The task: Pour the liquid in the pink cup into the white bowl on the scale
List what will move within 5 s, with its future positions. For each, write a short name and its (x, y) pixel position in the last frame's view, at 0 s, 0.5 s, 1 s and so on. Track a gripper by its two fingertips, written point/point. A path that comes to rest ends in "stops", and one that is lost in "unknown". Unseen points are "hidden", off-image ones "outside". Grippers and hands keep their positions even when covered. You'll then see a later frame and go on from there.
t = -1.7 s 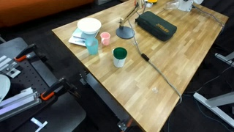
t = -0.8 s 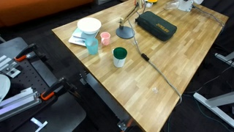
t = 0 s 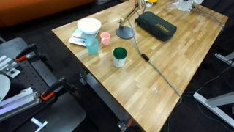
gripper: outside outside outside outside (108, 10)/(95, 2) (106, 17)/(93, 9) (108, 21)/(95, 13) (106, 36)/(95, 27) (105, 37)/(93, 29) (108, 37)/(96, 29) (106, 44)/(94, 37)

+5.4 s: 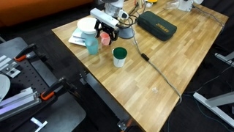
pink cup: (105, 39) (106, 39) (106, 39) (106, 37) (107, 38) (107, 38) (107, 38) (107, 37) (106, 36) (105, 34) (102, 30)
gripper: (109, 44)/(98, 38) (111, 46)/(100, 40) (109, 45)/(101, 40) (108, 43)/(101, 39) (106, 45)/(100, 41) (106, 45)/(99, 41) (106, 44)/(98, 40) (107, 44)/(98, 39) (104, 43)/(100, 41) (102, 40)/(100, 39) (97, 37)/(95, 36)

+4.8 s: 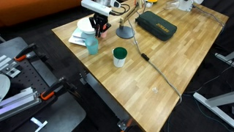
pink cup: (103, 31) (101, 28) (99, 24) (97, 23) (94, 19) (91, 17) (90, 18) (89, 17) (88, 15) (88, 16) (90, 13)
gripper: (99, 37)/(97, 36) (98, 35)/(95, 35) (94, 26)/(91, 26) (95, 26)/(92, 26) (93, 23)/(91, 23) (91, 17)/(88, 17) (91, 17)/(88, 17) (91, 17)/(88, 17) (88, 12)/(85, 12) (89, 11)/(86, 10) (94, 4)/(91, 3)

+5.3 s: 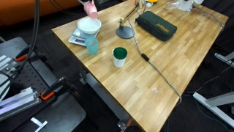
pink cup: (91, 10) (93, 7) (93, 5) (93, 7) (92, 12) (92, 13) (95, 12) (105, 12) (108, 15) (103, 25) (89, 39)
translucent teal cup: (92, 46) (92, 46) (92, 46) (92, 46) (92, 46) (92, 46) (92, 46) (92, 46) (92, 46) (91, 46) (86, 52)
gripper: (95, 0)/outside outside outside outside (94, 5)/(92, 4) (96, 8)/(93, 8) (95, 12)/(93, 11) (104, 13)/(102, 13) (107, 17)/(104, 17) (100, 28)/(98, 28) (84, 45)/(82, 45)

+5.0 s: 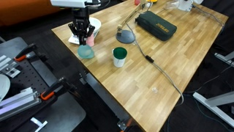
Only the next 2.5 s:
pink cup: (89, 39) (88, 38) (86, 37) (87, 36) (87, 41) (88, 45)
translucent teal cup: (86, 52) (84, 69) (83, 87) (69, 84) hidden hidden
gripper: (84, 45)/(82, 45) (79, 49)/(76, 48) (80, 44)/(77, 44) (82, 42)/(79, 41) (82, 49)/(79, 48) (83, 52)/(81, 51)

